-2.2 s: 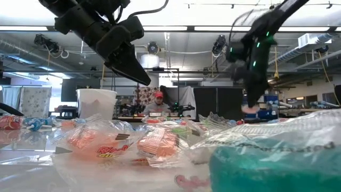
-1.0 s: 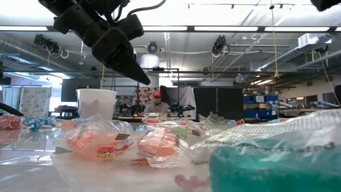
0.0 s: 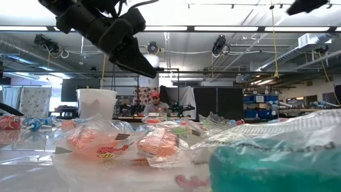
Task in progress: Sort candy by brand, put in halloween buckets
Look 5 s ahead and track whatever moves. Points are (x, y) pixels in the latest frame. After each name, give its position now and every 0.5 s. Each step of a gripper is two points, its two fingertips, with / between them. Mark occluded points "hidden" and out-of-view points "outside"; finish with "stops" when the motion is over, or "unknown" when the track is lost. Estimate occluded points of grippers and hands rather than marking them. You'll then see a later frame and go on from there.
robot's left gripper: (155, 76)/(156, 74) (154, 78)/(154, 76) (154, 78)/(154, 76) (156, 75)/(157, 73) (168, 57)/(170, 54) (191, 79)/(193, 75) (186, 103)/(190, 103) (158, 111)/(162, 111) (156, 113)/(160, 112) (161, 116)/(164, 115) (163, 121)/(163, 121)
robot's right gripper: (299, 6)/(288, 15) (262, 12)/(254, 22) (247, 21)/(241, 29) stops

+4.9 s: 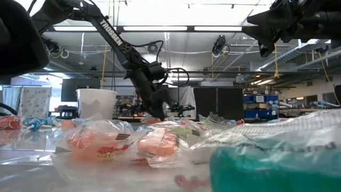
orange candy in clear wrapper: (154, 121) (156, 108) (172, 77) (169, 69) (189, 63) (200, 51) (197, 52) (238, 60) hidden hidden hidden
robot's left gripper: (162, 122)/(163, 121) (164, 116)/(164, 116) (177, 80)/(177, 80) (160, 70)/(160, 70) (187, 71)/(187, 71) (197, 52)/(197, 52) (197, 52)/(197, 52) (182, 77)/(184, 77) (157, 96)/(161, 97) (149, 103)/(153, 104) (150, 102)/(154, 103)
robot's right gripper: (246, 21)/(241, 30) (246, 21)/(241, 30) (245, 14)/(240, 24) (234, 36)/(235, 43) (229, 44)/(231, 51) (212, 50)/(211, 60) (198, 50)/(196, 57) (228, 66)/(228, 66) (313, 53)/(313, 54) outside outside

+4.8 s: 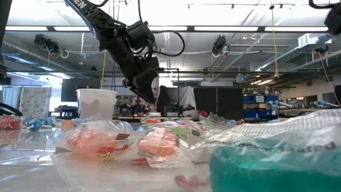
robot's left gripper: (150, 102)/(154, 103) (154, 99)/(158, 100) (154, 99)/(158, 100) (156, 97)/(160, 98) (156, 98)/(160, 98) (154, 99)/(158, 100) (153, 100)/(156, 101) (149, 97)/(151, 99) (145, 99)/(148, 100) stops
robot's right gripper: outside outside outside (301, 63)/(304, 61) (273, 99)/(277, 98) (272, 117)/(278, 115) (264, 109)/(270, 108) (261, 112)/(269, 112) (272, 122)/(279, 120) (255, 123)/(261, 123) (262, 107)/(267, 104)

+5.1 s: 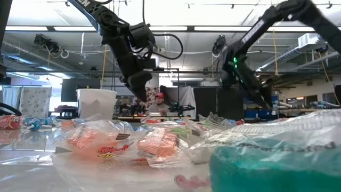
pink wrapped candy: hidden hidden hidden (283, 121) (274, 122) (263, 122) (255, 119) (244, 103) (250, 84) (323, 52) hidden
robot's left gripper: (142, 100)/(145, 102) (142, 100)/(144, 102) (142, 100)/(144, 102) (142, 100)/(145, 102) (142, 100)/(144, 102) (142, 100)/(144, 102) (139, 102)/(141, 104) (150, 96)/(153, 97) (178, 80)/(181, 78) (169, 88)/(173, 88) (169, 86)/(173, 86)
robot's right gripper: (268, 110)/(273, 107) (278, 119)/(282, 115) (279, 120)/(283, 117) (279, 112)/(281, 110) (279, 122)/(280, 122) (258, 113)/(259, 113) (251, 114)/(257, 112) (258, 124)/(259, 124) (235, 83)/(235, 83) (327, 52)/(327, 52) outside

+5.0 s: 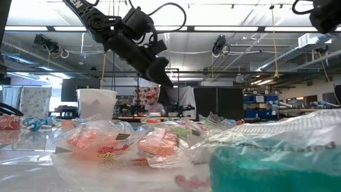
robot's left gripper: (169, 86)/(173, 86) (167, 86)/(170, 88) (167, 86)/(170, 87) (157, 97)/(160, 99) (157, 97)/(160, 99) (157, 97)/(160, 99) (156, 97)/(159, 99) (154, 98)/(156, 101) (153, 99)/(155, 101) (153, 99)/(155, 101) (158, 99)/(159, 101)
robot's right gripper: outside outside (313, 53)/(318, 58) (281, 96)/(288, 94) (293, 118)/(299, 115) (297, 125)/(301, 123) (291, 108)/(291, 108) outside outside outside (316, 66)/(323, 70)

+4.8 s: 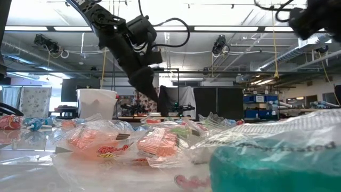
robot's right gripper: outside (303, 86)/(311, 85) (317, 118)/(325, 115) (317, 130)/(323, 128) (297, 108)/(297, 108) outside outside (339, 39)/(329, 51) (224, 97)/(227, 98) (204, 111)/(208, 112) (206, 121)/(207, 121)

